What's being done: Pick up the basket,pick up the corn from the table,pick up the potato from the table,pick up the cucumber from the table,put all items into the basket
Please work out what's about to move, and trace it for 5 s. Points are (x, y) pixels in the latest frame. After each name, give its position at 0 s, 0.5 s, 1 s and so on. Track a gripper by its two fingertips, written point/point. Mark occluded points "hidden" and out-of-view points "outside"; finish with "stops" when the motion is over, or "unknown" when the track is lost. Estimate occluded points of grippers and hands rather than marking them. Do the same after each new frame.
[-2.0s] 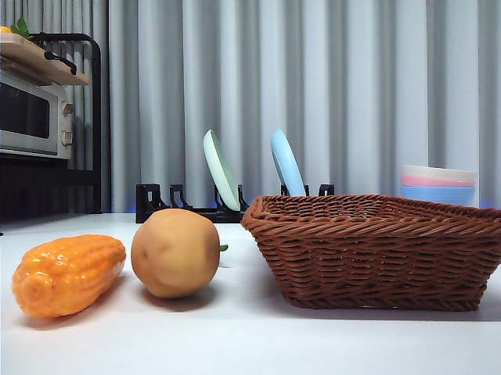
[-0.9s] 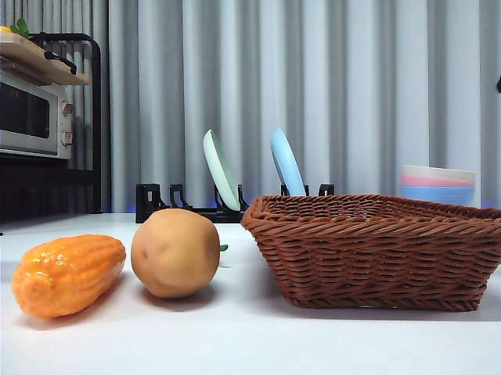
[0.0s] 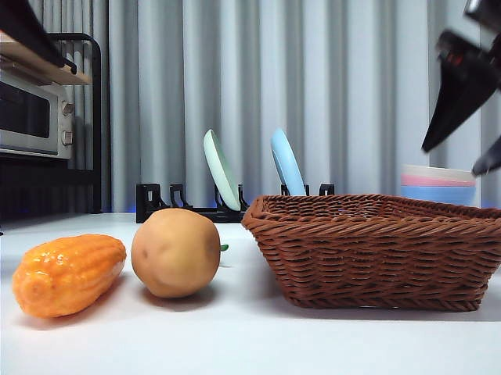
brown wicker basket: (377, 252) (377, 252) (400, 194) (406, 106) (400, 107) (381, 139) (320, 130) (298, 126) (324, 128) (330, 129) (330, 129)
orange corn cob: (69, 276) (69, 276) (69, 276) (69, 276) (69, 276) (69, 276) (69, 276) (69, 276) (69, 276) (69, 276) (58, 272)
green cucumber: (185, 253) (185, 253) (185, 253) (184, 253) (183, 208) (191, 65) (243, 64) (271, 117) (300, 126) (304, 128) (304, 128)
left gripper: (63, 65)/(0, 98) (62, 69)/(0, 105) (103, 113)/(54, 150) (180, 188)/(132, 206) (196, 198)/(157, 202) (198, 60)/(170, 61) (250, 63)/(225, 59) (294, 96)/(242, 110) outside (106, 199)/(0, 195) (104, 263)/(30, 248)
right gripper: (423, 150)/(474, 173) (415, 226)/(440, 228) (430, 159)/(448, 162) (445, 73)/(462, 78) (441, 75)/(458, 78) (413, 110)/(429, 110) (360, 108)/(377, 106) (342, 104)/(359, 101) (366, 108)/(383, 105) (371, 109)/(387, 105) (371, 109)/(387, 105)

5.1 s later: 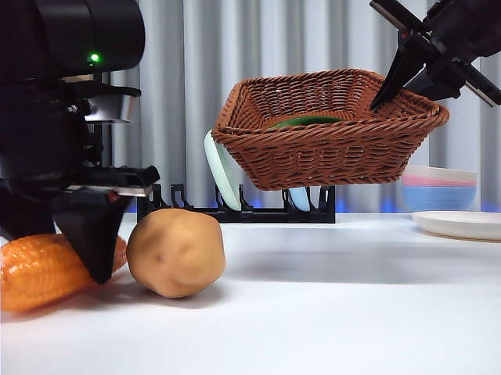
brown wicker basket: (330, 129) (330, 129) (305, 128) (300, 132) (321, 130) (354, 113) (360, 103) stops
orange corn cob: (55, 271) (76, 53) (232, 11) (246, 66) (281, 105) (318, 92) (325, 81) (328, 83) stops
tan potato: (175, 253) (178, 252) (178, 252) (178, 252) (178, 252) (178, 252) (187, 248) (198, 240) stops
green cucumber: (304, 128) (304, 128) (278, 125) hidden hidden hidden hidden hidden hidden hidden hidden
left gripper: (104, 283)/(39, 264) (127, 51)/(43, 43) (267, 2)/(213, 9) (261, 7)/(198, 21) (182, 12)/(109, 31) (139, 74)/(46, 94) (220, 195)/(112, 217) (227, 245)/(126, 263) (229, 233)/(139, 247) (227, 209)/(152, 218) (229, 194)/(166, 205)
right gripper: (371, 109)/(387, 105) (371, 109)/(387, 106) (347, 108)/(364, 104) (341, 108)/(359, 106) (360, 107)/(378, 104) (392, 95)/(409, 92) (399, 85)/(416, 82) stops

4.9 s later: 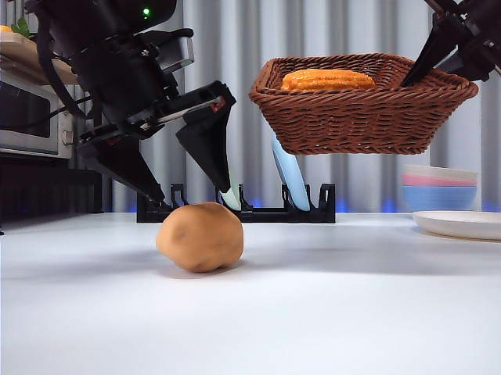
brown wicker basket: (363, 104) (363, 104) (363, 104) (358, 103) (343, 102) (298, 103) (294, 111) (297, 157) (277, 222) (274, 243) (275, 245)
orange corn cob: (328, 84) (328, 84) (328, 84) (322, 82) (305, 79) (249, 74) (244, 82) (253, 128) (247, 195) (246, 217) (246, 219)
tan potato: (200, 237) (200, 237) (198, 238) (195, 239) hidden (231, 31) (229, 75) (236, 119) (233, 188) (236, 210) (236, 212)
left gripper: (226, 192)/(162, 203) (236, 199)/(176, 209) (238, 231)/(185, 237) (225, 234)/(188, 237) outside (257, 25)/(214, 28) (254, 77)/(214, 73) outside outside outside outside
right gripper: (401, 87)/(418, 84) (401, 87)/(418, 84) (401, 87)/(418, 84) (396, 85)/(413, 82) (383, 81)/(401, 79) (343, 76)/(361, 75) (338, 79)/(357, 78) (337, 122)/(355, 120) (327, 188)/(345, 187) (326, 120)/(381, 157) (388, 23)/(420, 44)

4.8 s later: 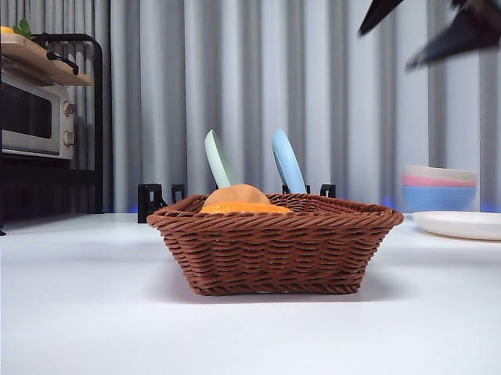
left gripper: outside outside (34, 48)/(28, 54) (34, 58)/(28, 65) outside outside outside outside outside outside outside
right gripper: (359, 34)/(406, 67) (435, 5)/(444, 6) (460, 55)/(466, 63) (457, 61)/(462, 68) (456, 62)/(462, 70) (457, 62)/(462, 70) (457, 62)/(462, 70) (457, 62)/(462, 70) (462, 58)/(467, 66) outside outside

